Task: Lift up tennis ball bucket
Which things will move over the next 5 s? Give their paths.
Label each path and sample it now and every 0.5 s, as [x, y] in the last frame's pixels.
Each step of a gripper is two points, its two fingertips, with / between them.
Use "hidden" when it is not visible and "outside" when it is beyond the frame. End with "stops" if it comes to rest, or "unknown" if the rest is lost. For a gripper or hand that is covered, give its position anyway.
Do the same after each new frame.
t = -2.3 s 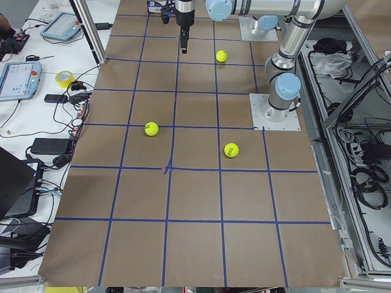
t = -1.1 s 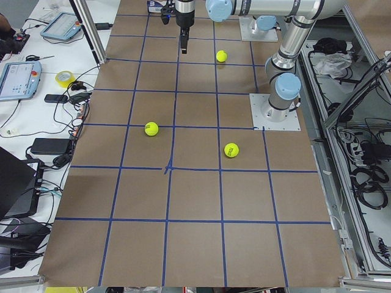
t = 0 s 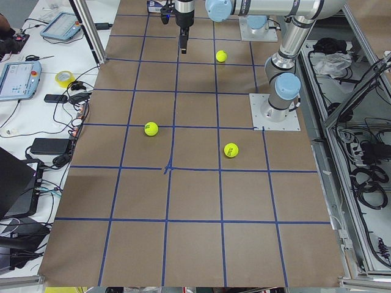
white and blue tennis ball can: [159, 7] [159, 7] [159, 7] [159, 7] [159, 7] [159, 7] [159, 7] [159, 6] [158, 6] [157, 7] [158, 18]
robot's right gripper: outside [157, 4]/outside [160, 10]/[161, 3] [162, 12]/[163, 5] [163, 12]/[163, 6] [164, 14]/[164, 7] [164, 14]/[165, 8] [164, 12]/[164, 7] [163, 8]/[163, 3] [163, 14]/[163, 8] [163, 23]/[162, 17]

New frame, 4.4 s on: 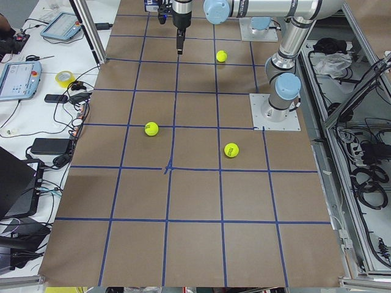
white and blue tennis ball can: [157, 5] [158, 16] [158, 28] [163, 41] [170, 56] [175, 67] [176, 73] [175, 74] stops
robot's left gripper: [180, 54]/[182, 42] [178, 56]/[180, 43] [178, 56]/[179, 44] [177, 56]/[179, 44] [174, 61]/[176, 48] [172, 67]/[173, 52] [172, 68]/[174, 53] [172, 68]/[173, 53] [172, 69]/[174, 54] [171, 71]/[173, 55] [174, 76]/[175, 61]
robot's right gripper: [163, 12]/[162, 7] [162, 21]/[162, 15] [166, 33]/[163, 27] [173, 48]/[167, 41] [176, 63]/[168, 56] [182, 72]/[171, 67] [183, 76]/[171, 72] [181, 76]/[169, 73] [181, 76]/[168, 72] [181, 74]/[167, 69] [176, 59]/[162, 53]

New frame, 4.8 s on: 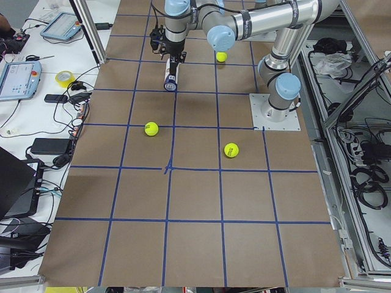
white and blue tennis ball can: [172, 75] [172, 75] [173, 75] [173, 75] [173, 75] [173, 74] [171, 73] [168, 71] [165, 70] [159, 64] [155, 62]
robot's left gripper: [173, 74]/[174, 59] [173, 76]/[174, 60] [168, 80]/[169, 63] [167, 84]/[167, 68] [169, 86]/[168, 70] [171, 85]/[170, 69] [174, 83]/[172, 68] [174, 78]/[173, 71] [165, 71]/[165, 71] [155, 59]/[155, 59] [150, 52]/[150, 52]
robot's right gripper: [177, 67]/[164, 61] [173, 42]/[160, 35] [168, 16]/[156, 8] outside outside outside stops

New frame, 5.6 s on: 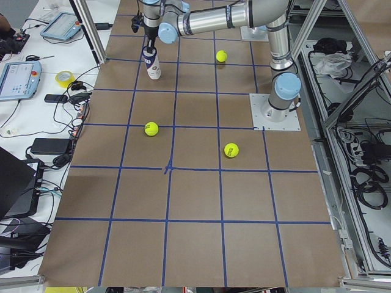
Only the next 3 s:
robot's left gripper: [152, 52]/[152, 52] [154, 52]/[154, 51] [155, 52]/[157, 44] [154, 43]/[157, 32] [155, 49]/[157, 37] [167, 54]/[168, 42] [178, 57]/[179, 44]

